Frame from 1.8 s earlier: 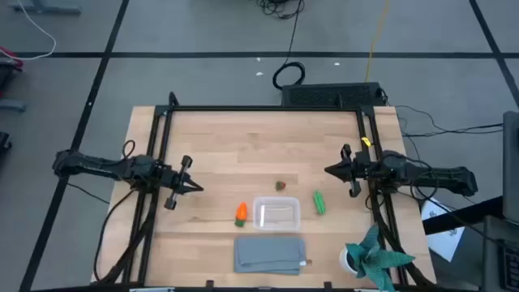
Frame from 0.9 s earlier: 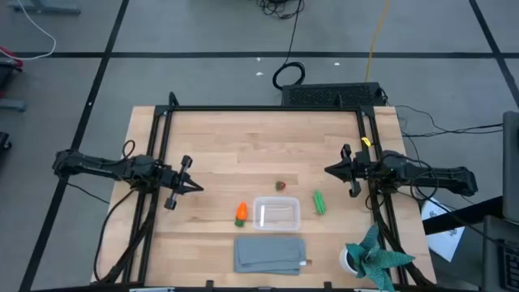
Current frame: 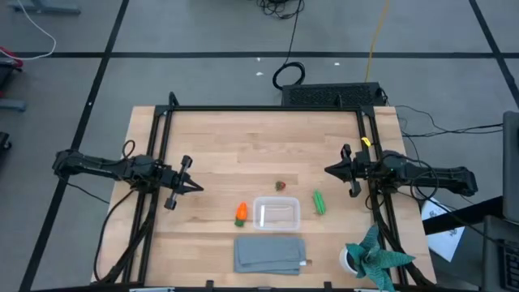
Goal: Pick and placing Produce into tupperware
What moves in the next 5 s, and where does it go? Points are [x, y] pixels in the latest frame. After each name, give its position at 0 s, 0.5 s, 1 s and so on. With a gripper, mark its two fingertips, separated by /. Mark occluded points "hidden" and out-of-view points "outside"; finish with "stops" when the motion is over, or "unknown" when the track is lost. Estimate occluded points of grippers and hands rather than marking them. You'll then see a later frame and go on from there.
robot's left gripper: [203, 190]/[203, 190] [203, 190]/[203, 190] [203, 190]/[203, 190] [203, 190]/[203, 190] [203, 190]/[203, 190] [203, 190]/[203, 190] [206, 174]/[206, 175] [204, 170]/[204, 170] stops

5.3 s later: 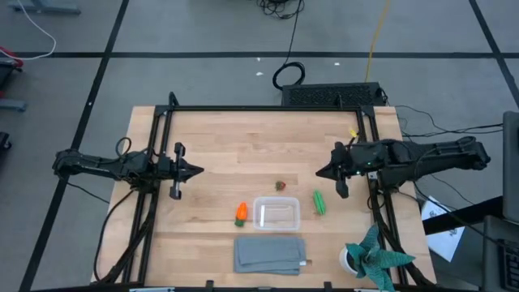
robot's right gripper: [317, 174]/[317, 174] [319, 177]/[319, 177] [322, 187]/[322, 187] [324, 188]/[324, 188] [323, 189]/[325, 187] [321, 195]/[326, 186] [321, 201]/[328, 191] [319, 205]/[328, 197] [314, 202]/[324, 195] stops

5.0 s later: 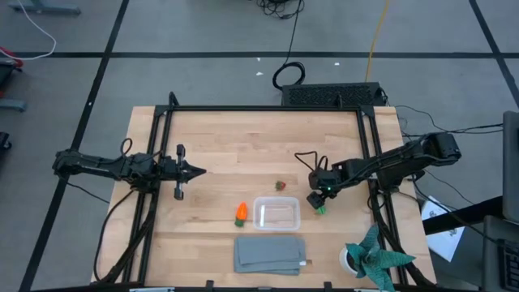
green toy vegetable: [319, 202] [321, 202] [324, 205] [323, 206] [307, 199] [292, 193] [280, 189] hidden [271, 206] stops
robot's right gripper: [313, 203]/[323, 196] [316, 203]/[323, 197] [317, 203]/[320, 200] [314, 204]/[317, 201] [298, 198]/[300, 193] [282, 194]/[284, 189] [272, 190]/[273, 185] [263, 200]/[262, 194] [266, 207]/[264, 201] [266, 211]/[264, 206] [265, 212]/[264, 206]

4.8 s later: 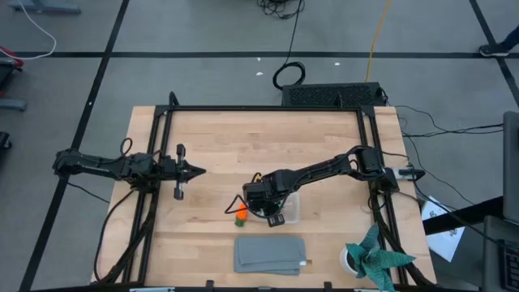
robot's right gripper: [266, 212]/[265, 206] [266, 213]/[264, 207] [265, 214]/[263, 204] [261, 197]/[260, 191] [266, 180]/[266, 180] [292, 160]/[292, 160] [305, 160]/[305, 160] [310, 159]/[310, 159] [314, 163]/[314, 163] [314, 167]/[314, 167] [314, 167]/[314, 167]

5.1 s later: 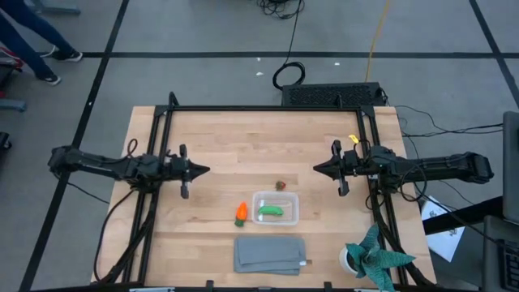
robot's left gripper: [210, 170]/[210, 170] [223, 175]/[223, 175] [231, 188]/[231, 189] [234, 199]/[234, 199] [241, 204]/[241, 204] [241, 211]/[241, 211] [245, 210]/[235, 218] [245, 203]/[231, 212] [244, 208]/[229, 211] [248, 208]/[234, 211] [249, 212]/[234, 214]

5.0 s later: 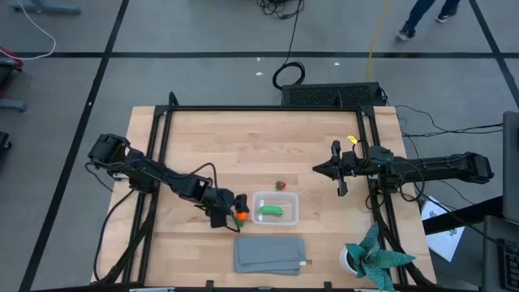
orange toy carrot: [241, 214] [241, 214] [241, 214] [242, 214] [243, 213] [244, 210] [244, 202] [242, 195] [245, 187] [247, 180] [251, 171]
robot's left gripper: [249, 212]/[234, 214] [248, 213]/[233, 213] [249, 215]/[235, 214] [246, 215]/[236, 215] [247, 213]/[240, 213] [249, 208]/[243, 209] [248, 197]/[243, 202] [244, 187]/[239, 195] [248, 181]/[244, 191] [248, 174]/[246, 183] [251, 164]/[251, 175]

